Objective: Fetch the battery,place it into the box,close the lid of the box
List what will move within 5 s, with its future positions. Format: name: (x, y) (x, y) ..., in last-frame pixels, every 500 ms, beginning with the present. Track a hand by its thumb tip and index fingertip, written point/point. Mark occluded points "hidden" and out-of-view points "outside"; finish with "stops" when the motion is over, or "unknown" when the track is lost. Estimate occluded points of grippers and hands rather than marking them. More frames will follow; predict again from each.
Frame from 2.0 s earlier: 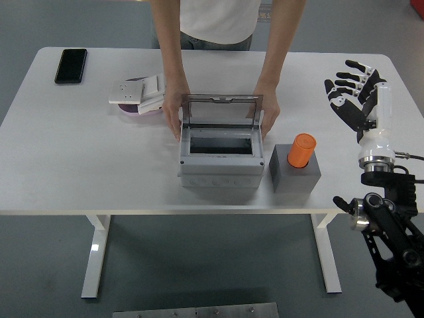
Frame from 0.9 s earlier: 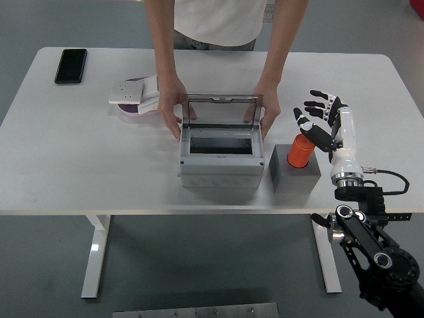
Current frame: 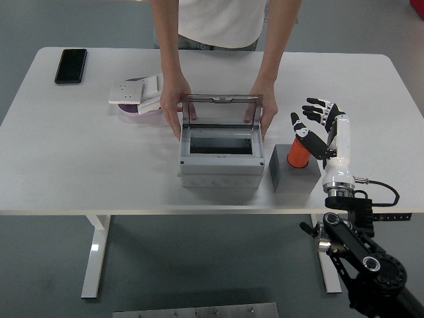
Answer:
black and white robot hand: (293, 114)/(308, 100) (290, 121)/(303, 107) (286, 127)/(299, 115) (282, 135)/(295, 123) (279, 138)/(292, 126) (284, 138)/(290, 127) (289, 136)/(291, 127) (290, 137)/(291, 129) (290, 140)/(289, 136) (291, 139)/(290, 134) (297, 129)/(295, 125)

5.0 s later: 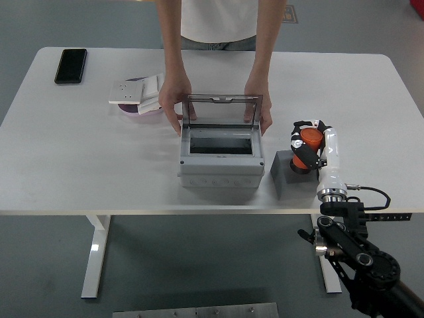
orange cylindrical battery: (307, 148) (305, 128) (289, 121) (276, 135) (273, 138) (268, 139) (256, 138) (248, 131) (238, 127) (225, 132) (223, 132)
black and white robot hand: (297, 129)/(295, 125) (291, 111)/(289, 106) (270, 110)/(266, 105) (256, 131)/(253, 125) (253, 141)/(250, 132) (249, 143)/(245, 135) (238, 144)/(234, 135) (231, 137)/(226, 129) (220, 132)/(216, 123) (206, 136)/(202, 128) (204, 137)/(200, 128)

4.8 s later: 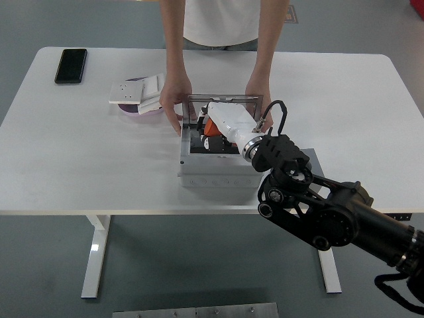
orange cylindrical battery: (221, 132) (225, 132) (226, 136) (225, 136) (225, 138) (224, 143) stops
black and white robot hand: (203, 137)/(198, 129) (206, 136)/(202, 128) (207, 140)/(203, 131) (206, 140)/(202, 131) (205, 142)/(201, 133) (205, 144)/(200, 131) (205, 143)/(199, 127) (209, 125)/(204, 108) (211, 97)/(212, 80) (202, 85)/(213, 73) (195, 85)/(211, 80)

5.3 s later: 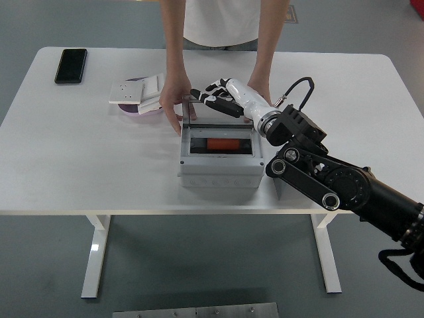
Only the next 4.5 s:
orange cylindrical battery: (223, 144) (223, 144) (219, 138) stops
transparent hinged box lid: (222, 111) (222, 115) (217, 136) stops
black and white robot hand: (191, 91)/(206, 89) (187, 101)/(205, 98) (196, 130)/(206, 127) (197, 125)/(209, 121) (209, 101)/(228, 101) (220, 88)/(240, 89) (240, 69)/(262, 70) (307, 26)/(320, 33) (369, 3)/(366, 12) (389, 14)/(370, 24)
human hand on the left: (194, 119)/(180, 135) (194, 119)/(180, 135) (188, 115)/(176, 131) (168, 101)/(151, 120) (176, 104)/(165, 123) (180, 106)/(172, 125) (181, 109)/(175, 126) (185, 111)/(175, 131) stops
human hand on the right: (246, 121)/(262, 134) (246, 121)/(262, 134) (242, 115)/(258, 128) (249, 92)/(260, 110) (249, 99)/(259, 114) (248, 104)/(256, 120) (249, 108)/(256, 122) (243, 113)/(257, 127) (241, 113)/(257, 129) (246, 115)/(257, 128)

